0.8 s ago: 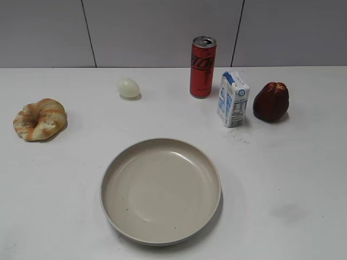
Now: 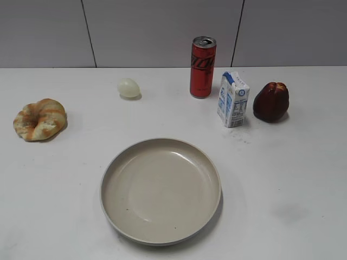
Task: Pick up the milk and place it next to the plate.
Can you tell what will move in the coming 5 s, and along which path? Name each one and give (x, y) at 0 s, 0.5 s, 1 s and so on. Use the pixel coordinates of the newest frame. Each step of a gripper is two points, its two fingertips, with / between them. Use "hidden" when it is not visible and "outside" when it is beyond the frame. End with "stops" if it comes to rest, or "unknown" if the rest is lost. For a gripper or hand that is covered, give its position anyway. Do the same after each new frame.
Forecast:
blue and white milk carton: (234, 100) (234, 100) (234, 100) (234, 100) (234, 99) (230, 97) (200, 89) (176, 92) (158, 103) (161, 122) (161, 122)
robot's right gripper: outside outside (282, 43)/(315, 37) (221, 78)/(246, 72) (221, 105)/(239, 100) (225, 100)/(236, 97) (202, 92)/(214, 87) (161, 92)/(171, 84) (150, 115)/(153, 103) (153, 132)/(156, 116) (153, 89)/(161, 67)

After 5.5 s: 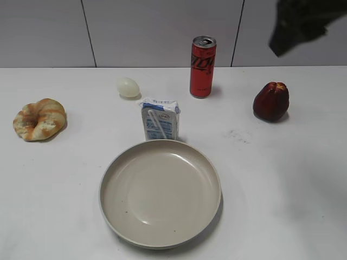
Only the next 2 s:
robot's right gripper: (268, 48)/(297, 32) outside outside outside outside

